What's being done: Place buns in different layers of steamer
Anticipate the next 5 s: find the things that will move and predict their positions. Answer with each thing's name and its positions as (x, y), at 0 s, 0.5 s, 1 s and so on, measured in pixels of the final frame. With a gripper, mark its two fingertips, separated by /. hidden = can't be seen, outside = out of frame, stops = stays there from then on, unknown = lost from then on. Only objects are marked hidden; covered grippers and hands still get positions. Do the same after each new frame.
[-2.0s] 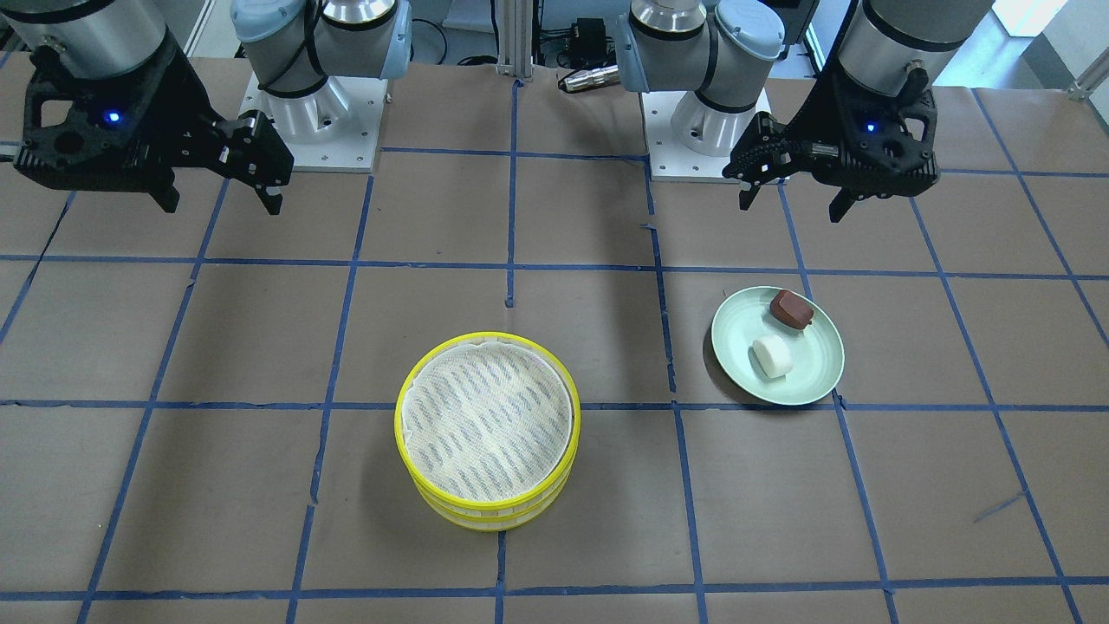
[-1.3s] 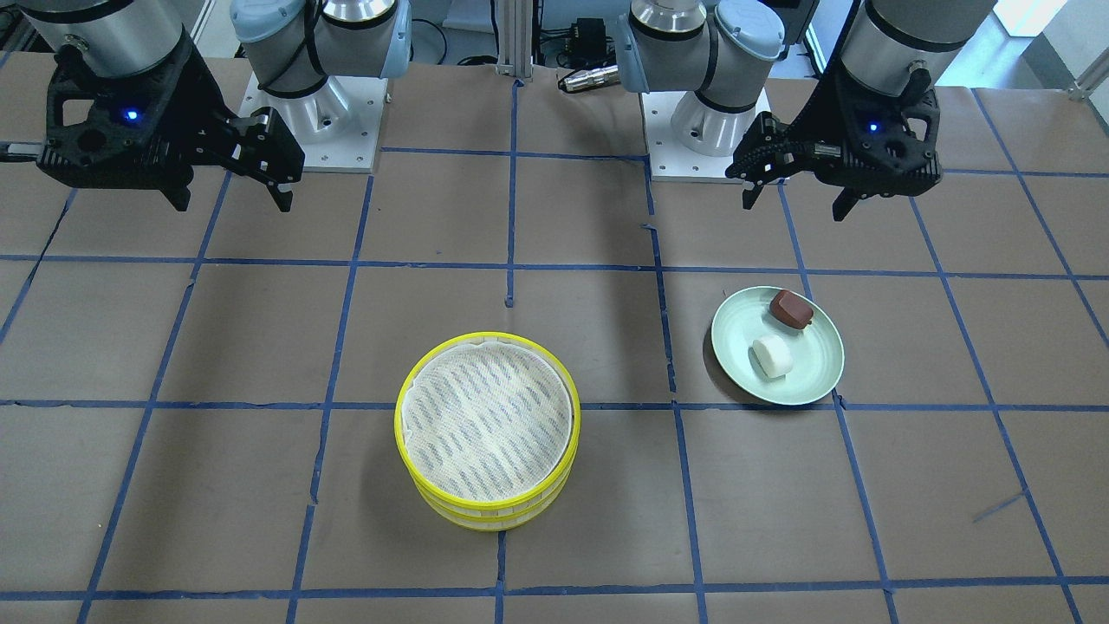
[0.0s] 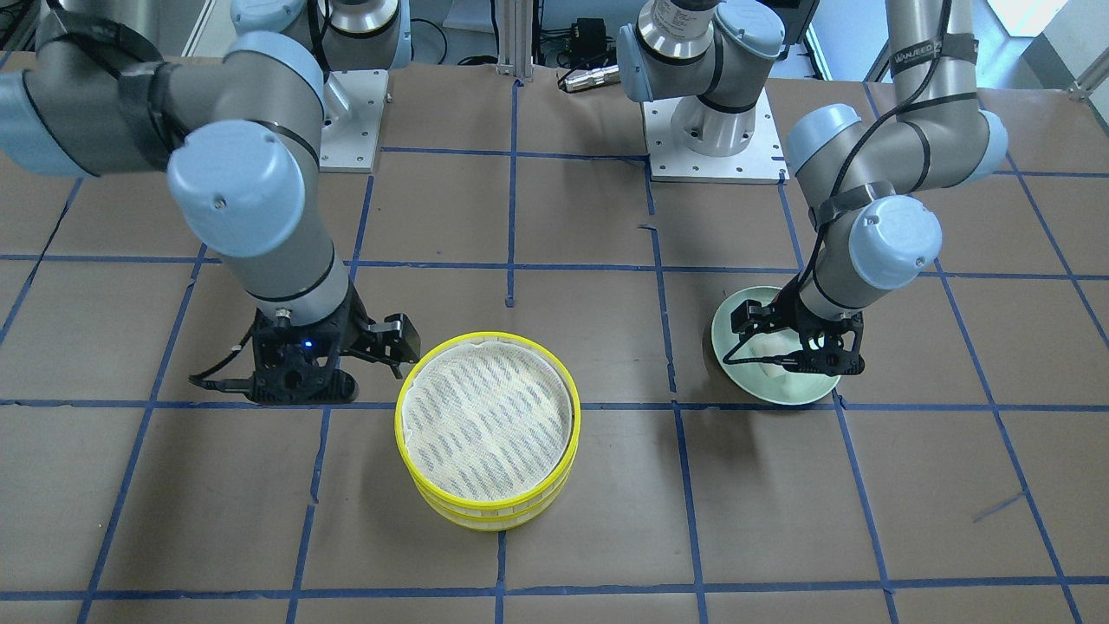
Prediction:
white bun: hidden hidden hidden (738, 386) (631, 390) (575, 402) (544, 417) hidden hidden hidden hidden
yellow-rimmed steamer layer: (487, 425) (487, 425) (486, 421) (433, 409) (306, 397) (262, 392) (258, 390) (299, 395) (346, 403) (392, 411) (434, 418)
robot's left gripper: (798, 335)/(742, 333) (791, 352)/(746, 351) (795, 374)/(785, 374) (751, 379)/(745, 379) (647, 382)/(641, 382) (527, 403)/(520, 404) (536, 409)/(485, 413) (545, 403)/(479, 407) (553, 402)/(486, 406) (695, 397)/(626, 395) (804, 338)/(740, 334)
robot's right gripper: (395, 371)/(318, 374) (427, 409)/(357, 412) (408, 413)/(390, 414) (387, 405)/(380, 405) (226, 403)/(219, 404) (165, 398)/(157, 399) (171, 395)/(164, 396) (191, 392)/(184, 392) (203, 391)/(195, 392) (309, 399)/(302, 399) (403, 407)/(397, 406)

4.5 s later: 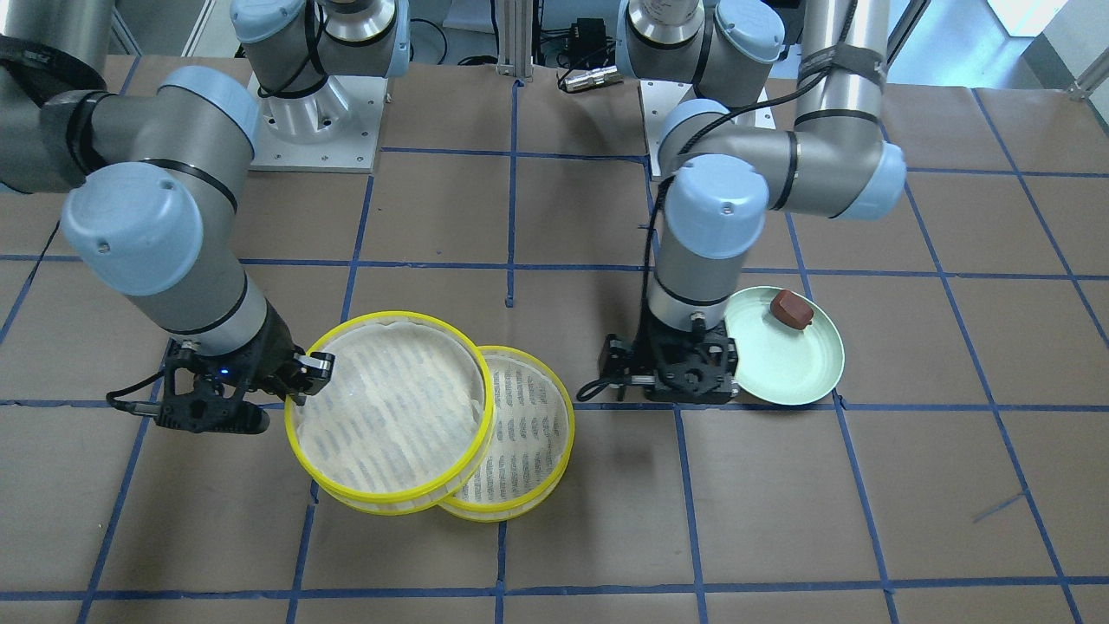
brown bun: (792, 309) (792, 309) (792, 309) (792, 309) (792, 309) (791, 310) (787, 315) (783, 320) (772, 325) (754, 330) (735, 334)
yellow-rimmed steamer layer: (390, 411) (431, 418) (472, 424) (486, 423) stops
robot's left gripper: (685, 399)/(616, 397) (802, 341)/(738, 336) (812, 316)/(754, 314) (809, 315)/(762, 313) (789, 318)/(782, 317) (801, 330)/(801, 330) (798, 330)/(794, 330) (810, 325)/(766, 322) (798, 316)/(758, 313) (782, 317)/(767, 316) (779, 331)/(772, 330)
robot's right gripper: (304, 399)/(296, 398) (401, 407)/(395, 406) (402, 412)/(395, 411) (407, 406)/(401, 406) (408, 401)/(401, 400) (414, 400)/(394, 398) (389, 389)/(321, 386) (273, 270)/(182, 272) (293, 240)/(201, 245) (302, 242)/(209, 247) (292, 234)/(197, 238)

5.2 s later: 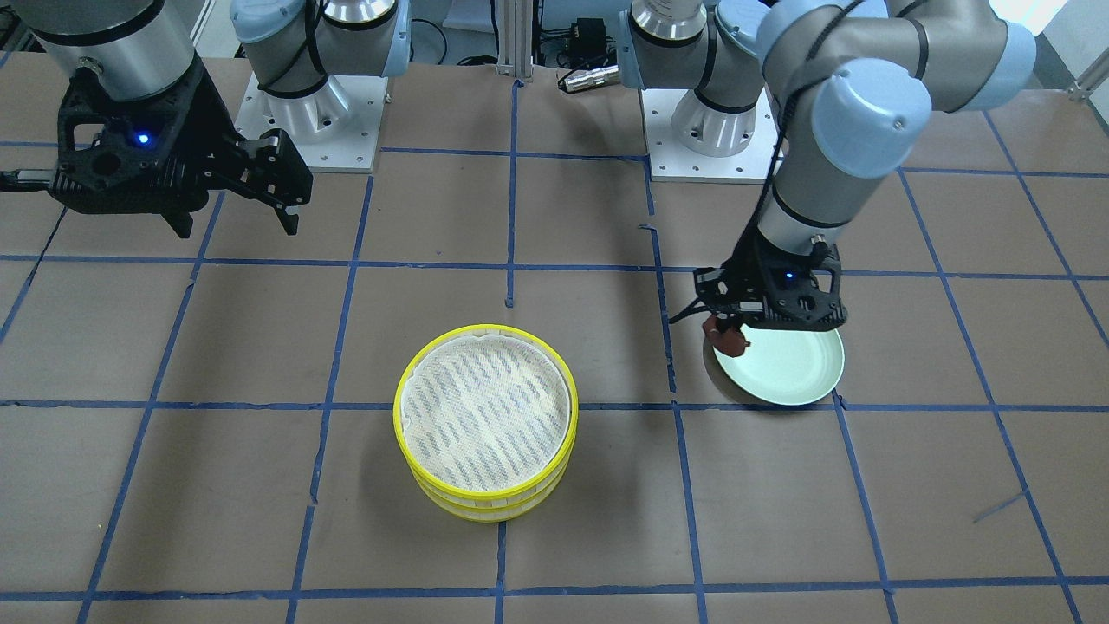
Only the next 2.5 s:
brown bun: (728, 336) (604, 364) (480, 392) (439, 407) (436, 416) (432, 425)
robot's left gripper: (726, 329)/(718, 328) (517, 389)/(509, 390) (482, 412)/(446, 414) (578, 415)/(502, 408) (748, 345)/(667, 338) (789, 261)/(706, 256)

